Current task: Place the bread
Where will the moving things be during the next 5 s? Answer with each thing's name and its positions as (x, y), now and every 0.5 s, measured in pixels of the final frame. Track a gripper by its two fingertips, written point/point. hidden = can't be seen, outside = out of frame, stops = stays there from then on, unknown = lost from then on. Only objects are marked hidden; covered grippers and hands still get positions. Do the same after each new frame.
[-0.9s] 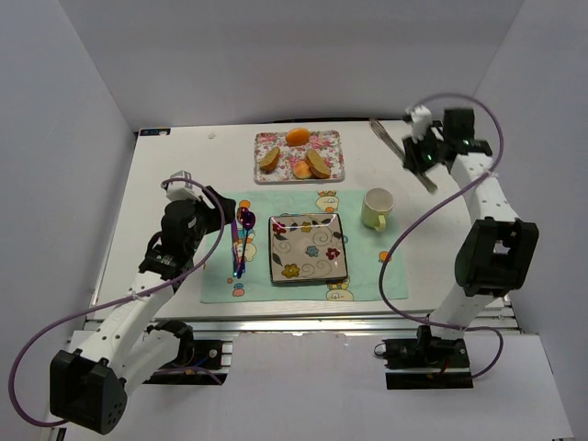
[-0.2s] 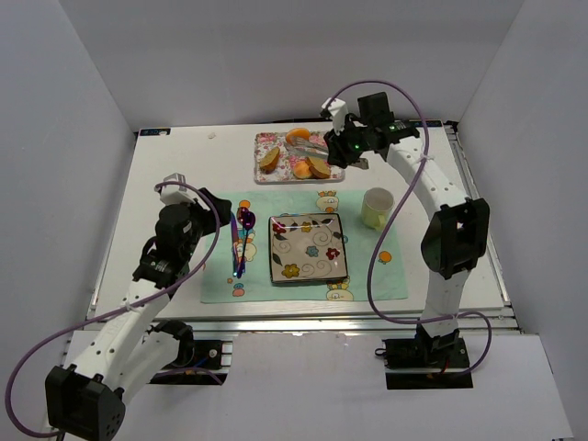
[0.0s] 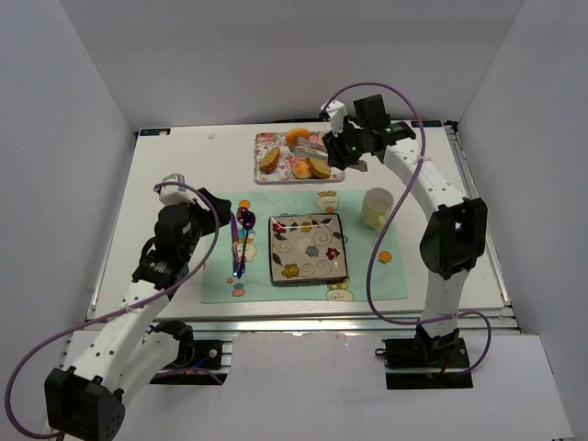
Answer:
metal tongs: (328, 154) (338, 173) (338, 175) (338, 174) (340, 175) (346, 223) (341, 213) (328, 170) (332, 169) (327, 177) (325, 180)
bread slice: (318, 165) (318, 164) (318, 163) (316, 161) (307, 153) (308, 219) (309, 249) stops
robot's right gripper: (330, 163)/(337, 155) (338, 182)/(346, 175) (339, 181)/(347, 175) (340, 182)/(343, 179) (347, 192)/(349, 190) (356, 256)/(360, 247) (341, 208)/(345, 201) (328, 175)/(338, 167) (334, 177)/(346, 171) (326, 187)/(338, 184) (327, 189)/(336, 189)

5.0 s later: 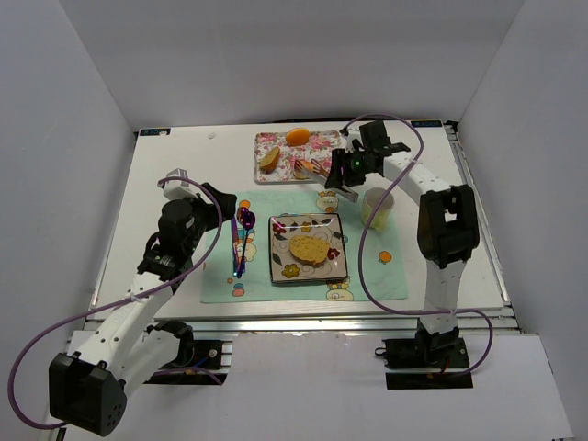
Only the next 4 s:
metal tongs: (325, 180) (327, 177) (333, 224) (328, 242) (323, 236) (324, 225) (332, 193) (420, 205) (425, 218)
small round bun: (302, 170) (299, 166) (289, 215) (283, 240) stops
robot's left gripper: (216, 203)/(234, 195) (215, 204)/(234, 196) (216, 201)/(234, 193) (216, 203)/(233, 196) (216, 206)/(233, 198) (216, 206)/(234, 199) (228, 203)/(228, 203) (250, 215)/(263, 212) (267, 223)/(282, 224)
robot's right gripper: (326, 187)/(337, 186) (329, 185)/(333, 185) (340, 226)/(342, 224) (333, 250)/(335, 248) (328, 244)/(334, 238) (327, 231)/(334, 224) (346, 188)/(346, 188) (434, 217)/(439, 217) (423, 223)/(448, 222)

